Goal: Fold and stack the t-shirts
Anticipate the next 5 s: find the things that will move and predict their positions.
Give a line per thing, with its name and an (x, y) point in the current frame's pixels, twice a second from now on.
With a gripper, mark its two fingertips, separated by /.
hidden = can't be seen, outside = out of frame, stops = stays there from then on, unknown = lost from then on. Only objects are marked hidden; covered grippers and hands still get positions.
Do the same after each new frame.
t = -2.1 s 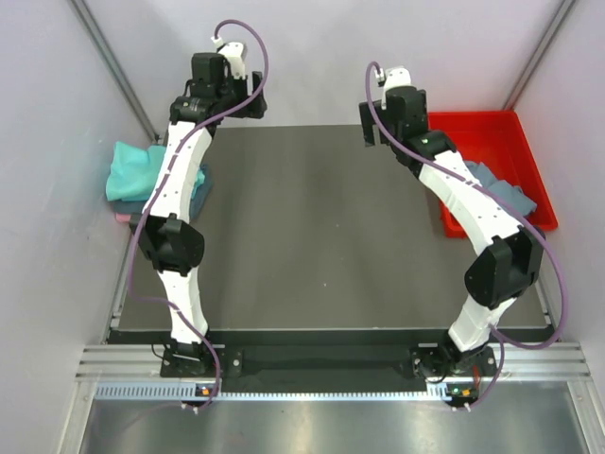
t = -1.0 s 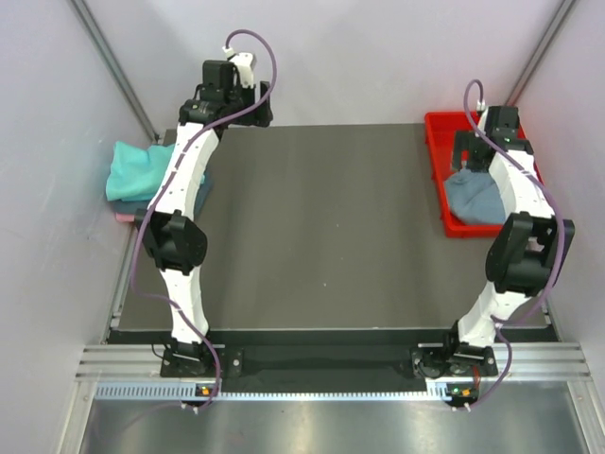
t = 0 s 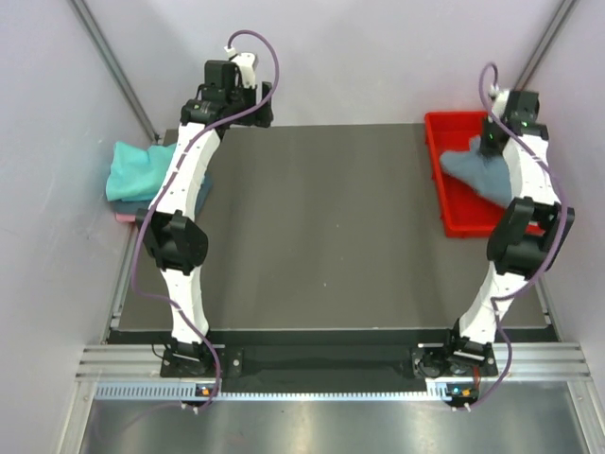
grey-blue t-shirt: (492, 176) (414, 184) (349, 233) (345, 238) (344, 233) (340, 209) (318, 168) (284, 184) (343, 221) stops
robot's left gripper: (245, 114)/(272, 117) (228, 108)/(258, 109) (232, 142)/(260, 141) (219, 154)/(247, 152) (215, 148)/(243, 144) (200, 140)/(229, 135) (171, 138)/(199, 128) (171, 136)/(199, 125) (183, 139)/(209, 129) (226, 197)/(246, 192) (227, 198)/(247, 192)
robot's right gripper: (481, 153)/(482, 153) (408, 57)/(409, 56) (374, 152)/(400, 141) (342, 264)/(356, 250) (340, 270)/(341, 268) (332, 186)/(332, 186) (292, 99)/(292, 99) (313, 132)/(313, 131) (373, 179)/(393, 168) (390, 259)/(406, 250) (394, 256)/(408, 248)

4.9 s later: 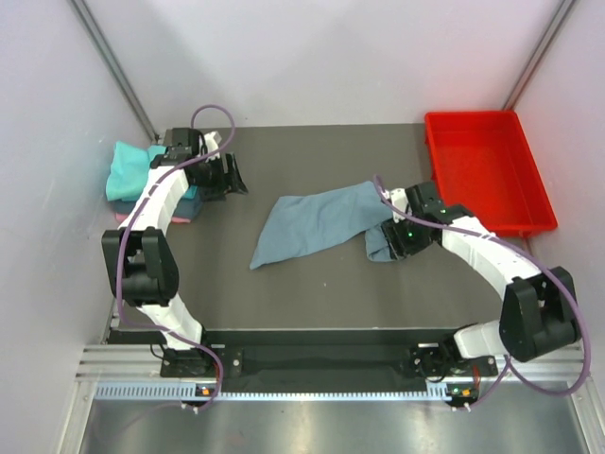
grey-blue t-shirt: (343, 221) (343, 221) (343, 221) (345, 221) (348, 217) (350, 214) (351, 212) (352, 203) (340, 159) (324, 200) (329, 207)
robot's left gripper: (227, 198)/(247, 192) (227, 197)/(247, 191) (226, 196)/(247, 190) (226, 196)/(246, 190) (238, 241)/(256, 228) (247, 271)/(261, 257) (257, 268)/(263, 262) (250, 207)/(250, 207) (220, 122)/(220, 122) (216, 130)/(216, 130) (230, 150)/(230, 150)
robot's right gripper: (393, 256)/(408, 248) (396, 255)/(410, 246) (403, 252)/(405, 250) (410, 222)/(410, 222) (405, 162)/(405, 162) (399, 152)/(400, 151) (397, 149)/(397, 149) (401, 140)/(401, 140) (446, 98)/(447, 98) (464, 134)/(465, 134) (407, 131)/(407, 131)

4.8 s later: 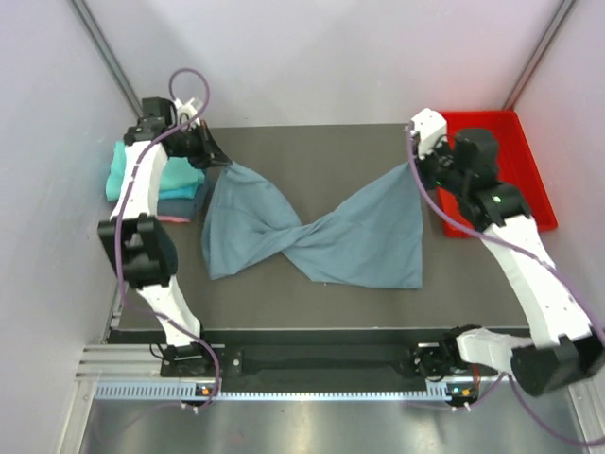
grey-blue t-shirt: (324, 233) (338, 155) (327, 184) (317, 210) (316, 212) (316, 212) (316, 213) (318, 212) (327, 211) stops
robot's left gripper: (231, 161)/(231, 161) (225, 120)/(225, 120) (229, 129)/(229, 129) (233, 133)/(233, 133) (238, 144)/(238, 144) (238, 146)/(238, 146) (237, 149)/(237, 149) (237, 151)/(237, 151) (225, 149)/(238, 145) (227, 213)/(239, 209) (216, 219)/(229, 214)
robot's right gripper: (414, 161)/(415, 161) (423, 73)/(423, 73) (373, 198)/(373, 197) (368, 203)/(382, 192) (367, 190)/(381, 182) (373, 192)/(386, 185) (375, 198)/(383, 195) (380, 191)/(380, 191) (390, 142)/(391, 142) (380, 154)/(380, 153) (375, 157)/(376, 157)

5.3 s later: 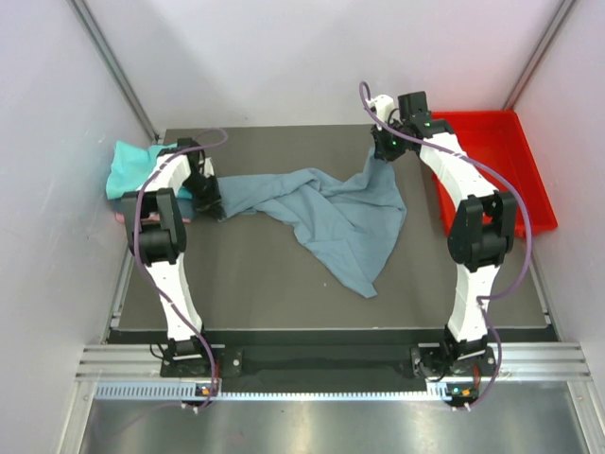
grey-blue t-shirt: (330, 214) (335, 211) (361, 199) (368, 215) (367, 220) (365, 218) (363, 214) (352, 205) (345, 214) (333, 224) (332, 223)
robot's left gripper: (223, 218)/(225, 217) (224, 193)/(224, 193) (214, 165)/(214, 165) (234, 205)/(243, 201) (247, 200)/(257, 192) (268, 210)/(269, 209) (258, 181)/(258, 181) (240, 176)/(240, 176) (252, 182)/(252, 182) (249, 165)/(257, 163) (234, 202)/(241, 197)
robot's right gripper: (375, 157)/(376, 157) (386, 143)/(386, 143) (432, 131)/(433, 130) (404, 141)/(404, 140) (396, 134)/(397, 133) (392, 133)/(392, 133) (396, 126)/(397, 126) (450, 104)/(451, 104) (394, 127)/(394, 126) (386, 119)/(386, 119) (381, 124)/(382, 124)

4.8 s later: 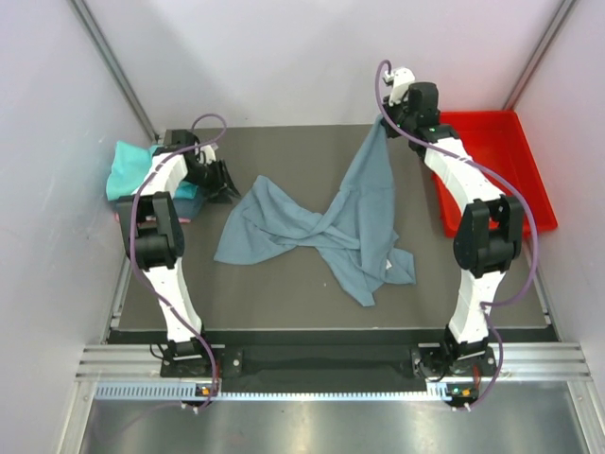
robot's left gripper: (234, 202)/(241, 197) (238, 212)/(244, 208) (242, 218)/(248, 214) (248, 217)/(249, 216) (244, 196)/(244, 196) (241, 194)/(247, 190) (241, 208)/(247, 204) (232, 212)/(239, 207) (232, 214)/(239, 210) (233, 213)/(238, 210) (240, 211)/(241, 210)
robot's right gripper: (382, 122)/(382, 122) (381, 125)/(382, 125) (381, 125)/(382, 125) (381, 128)/(382, 128) (389, 118)/(389, 118) (400, 126)/(401, 126) (399, 135)/(399, 134) (397, 135)/(397, 135) stops

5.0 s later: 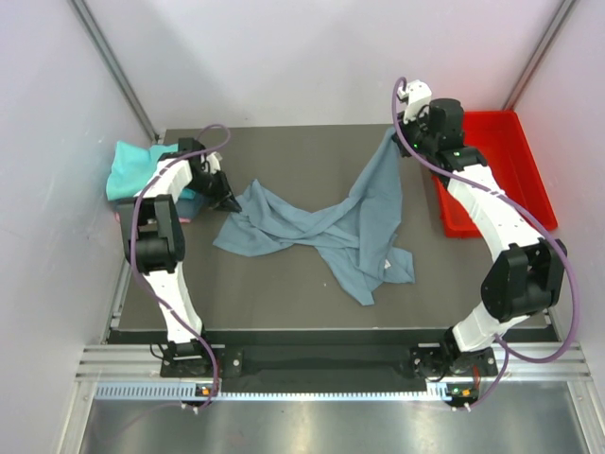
grey-blue t-shirt: (336, 222) (337, 219) (341, 206) (346, 192) (391, 255) (365, 271) (332, 272) (323, 254) (323, 230) (321, 219) (317, 215)
robot's left gripper: (241, 210)/(241, 210) (236, 167)/(236, 167) (215, 126)/(215, 126) (182, 123)/(182, 123) (137, 150)/(137, 150) (169, 137)/(169, 137) (215, 177)/(215, 177) (222, 166)/(222, 166) (219, 156)/(219, 156) (212, 146)/(212, 146) (205, 135)/(205, 135)
robot's right gripper: (394, 137)/(394, 137) (412, 120)/(412, 120) (455, 75)/(456, 75) (507, 103)/(508, 103) outside (563, 110)/(564, 109) (426, 136)/(427, 136) (399, 126)/(399, 126) (404, 104)/(405, 104) (399, 93)/(399, 93) (397, 90)/(397, 90)

